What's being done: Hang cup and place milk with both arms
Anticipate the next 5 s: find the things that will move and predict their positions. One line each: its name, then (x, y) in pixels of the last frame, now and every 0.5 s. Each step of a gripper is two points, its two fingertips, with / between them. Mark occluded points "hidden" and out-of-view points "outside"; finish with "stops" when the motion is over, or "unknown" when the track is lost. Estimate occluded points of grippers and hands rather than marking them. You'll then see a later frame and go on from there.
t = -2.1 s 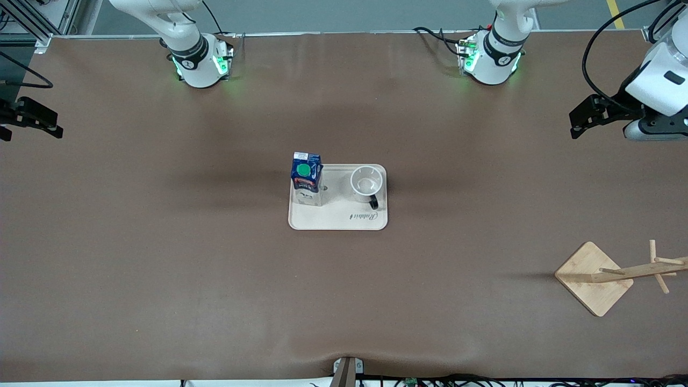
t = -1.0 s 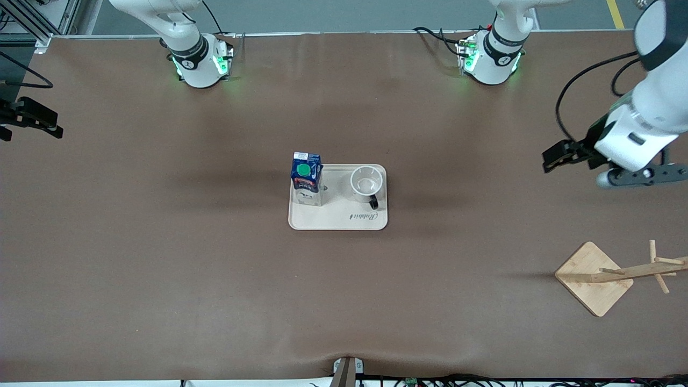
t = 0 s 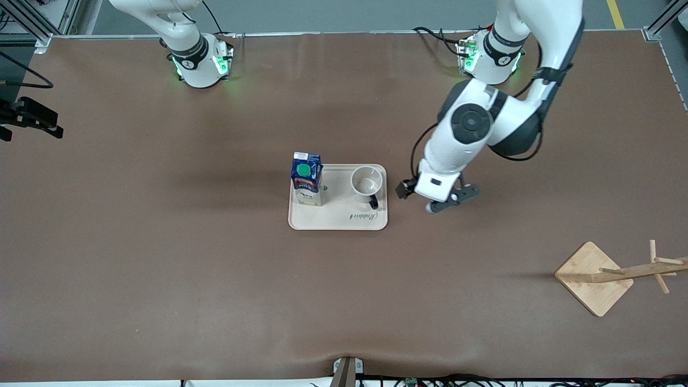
white smiley cup: (367, 184) (367, 184) (366, 184) (362, 186) (377, 201) (439, 216) (524, 228) (576, 220) (600, 224) (624, 227) (642, 232)
robot's left gripper: (406, 195)/(434, 183) (365, 180)/(390, 167) (369, 177)/(384, 168) (372, 176)/(374, 175) (388, 187)/(390, 186) (450, 201)/(452, 200) (546, 218)/(548, 216) (600, 203)/(603, 202) (635, 196)/(638, 195) (644, 205)/(646, 204) (656, 219)/(657, 218)
robot's right gripper: (12, 137)/(60, 134) (12, 137)/(60, 134) (18, 139)/(65, 136) (32, 145)/(78, 141) (51, 151)/(95, 145) (89, 150)/(130, 142) (140, 148)/(179, 143) (198, 152)/(235, 151) (241, 159)/(276, 160) (270, 158)/(304, 161) (287, 163)/(319, 166)

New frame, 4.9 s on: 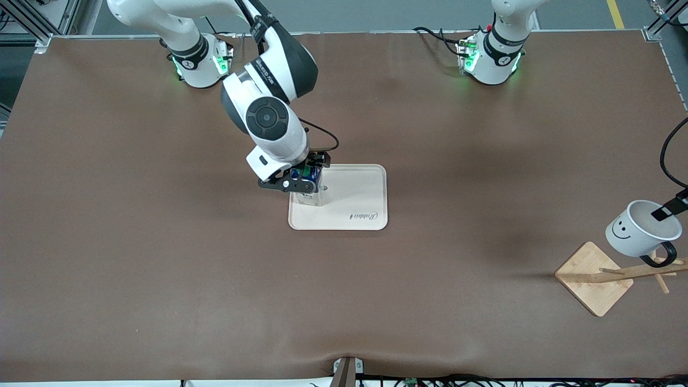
white smiley cup: (642, 230) (641, 239) (641, 245) (638, 257) (643, 271) (644, 270) (643, 268) (643, 264) stops
blue milk carton: (306, 178) (306, 178) (306, 178) (304, 178) (299, 175) (246, 184) (188, 194) (147, 196) (145, 186) (151, 180) (152, 180)
robot's left gripper: (657, 217)/(658, 216) (654, 225)/(655, 224) (652, 229)/(653, 228) (645, 234)/(654, 224) (647, 213)/(668, 203) (637, 185)/(668, 177) (627, 164)/(668, 158) (617, 142)/(661, 138) (588, 121)/(634, 119) (572, 114)/(618, 114) (568, 114)/(614, 115)
robot's right gripper: (286, 162)/(318, 165) (286, 163)/(318, 167) (289, 166)/(320, 169) (294, 167)/(318, 170) (285, 161)/(309, 164) (223, 169)/(246, 175) (151, 188)/(174, 193) (113, 191)/(135, 193) (119, 172)/(140, 174) (127, 171)/(147, 173) (124, 171)/(146, 172)

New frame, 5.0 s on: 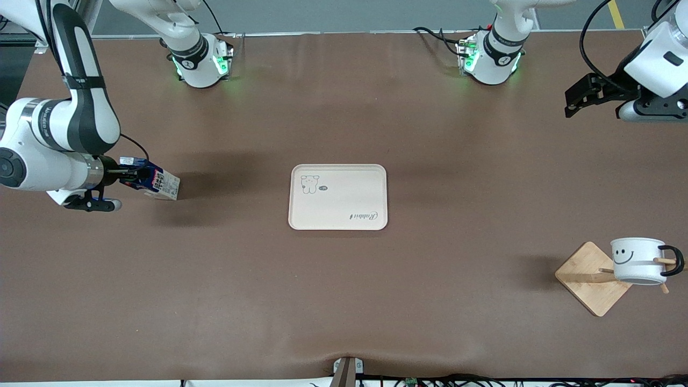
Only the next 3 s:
robot's left gripper: (568, 114)/(615, 115) (577, 125)/(624, 125) (579, 127)/(626, 127) (580, 128)/(627, 127) (583, 125)/(630, 124) (589, 121)/(636, 120) (588, 119)/(635, 116)
robot's right gripper: (124, 171)/(147, 172) (118, 171)/(148, 173) (111, 175)/(142, 177) (81, 200)/(115, 201) (49, 192)/(89, 191) (24, 146)/(67, 144) (25, 133)/(70, 130)

